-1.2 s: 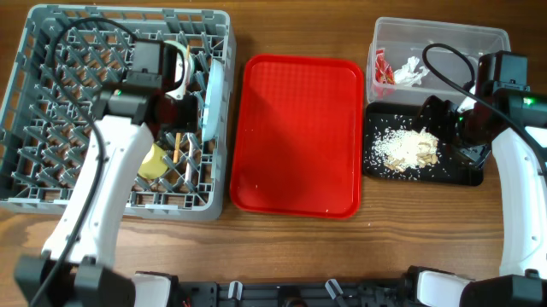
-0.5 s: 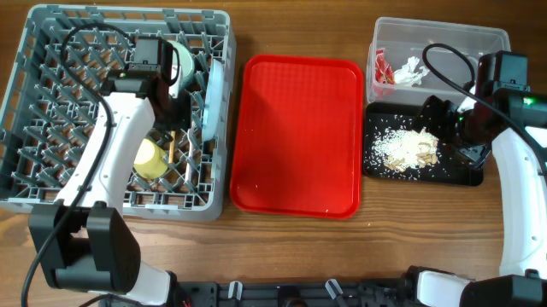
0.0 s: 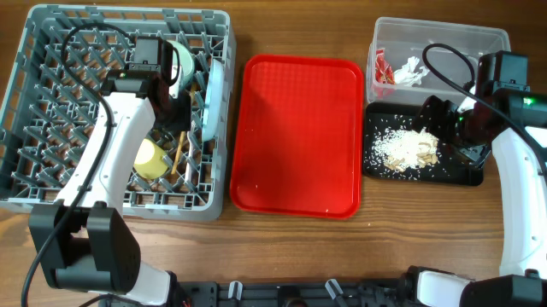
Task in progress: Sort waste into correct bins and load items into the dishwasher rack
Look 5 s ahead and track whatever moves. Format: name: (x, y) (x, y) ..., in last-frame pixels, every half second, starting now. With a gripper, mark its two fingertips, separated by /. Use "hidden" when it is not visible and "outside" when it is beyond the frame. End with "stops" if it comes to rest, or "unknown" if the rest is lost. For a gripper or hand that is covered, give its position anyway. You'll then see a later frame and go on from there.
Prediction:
robot's left gripper: (164, 120)/(186, 121) (160, 118)/(202, 119) (140, 132)/(181, 120) (131, 129)/(176, 118) (137, 144)/(186, 144) stops
robot's right gripper: (414, 125)/(453, 150) (404, 114)/(443, 134) (380, 93)/(421, 102) (394, 112)/(439, 120) (412, 132)/(463, 140) (403, 130)/(451, 139) (405, 112)/(453, 118) (411, 131)/(462, 131) (411, 147)/(463, 145) (404, 149)/(457, 146) (394, 156)/(442, 154)

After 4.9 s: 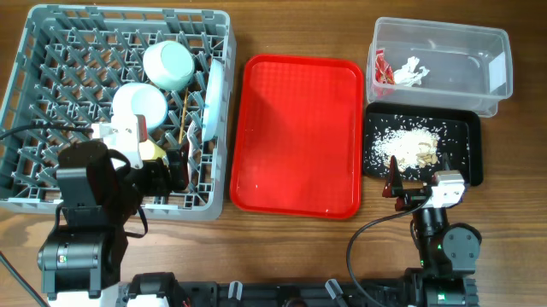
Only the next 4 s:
robot's left gripper: (137, 145)/(186, 146) (137, 145)/(186, 146) (137, 145)/(186, 146) (137, 145)/(186, 146) (131, 152)/(181, 154) (135, 158)/(184, 161) (138, 157)/(185, 158) (144, 161)/(189, 163) (144, 161)/(189, 163)

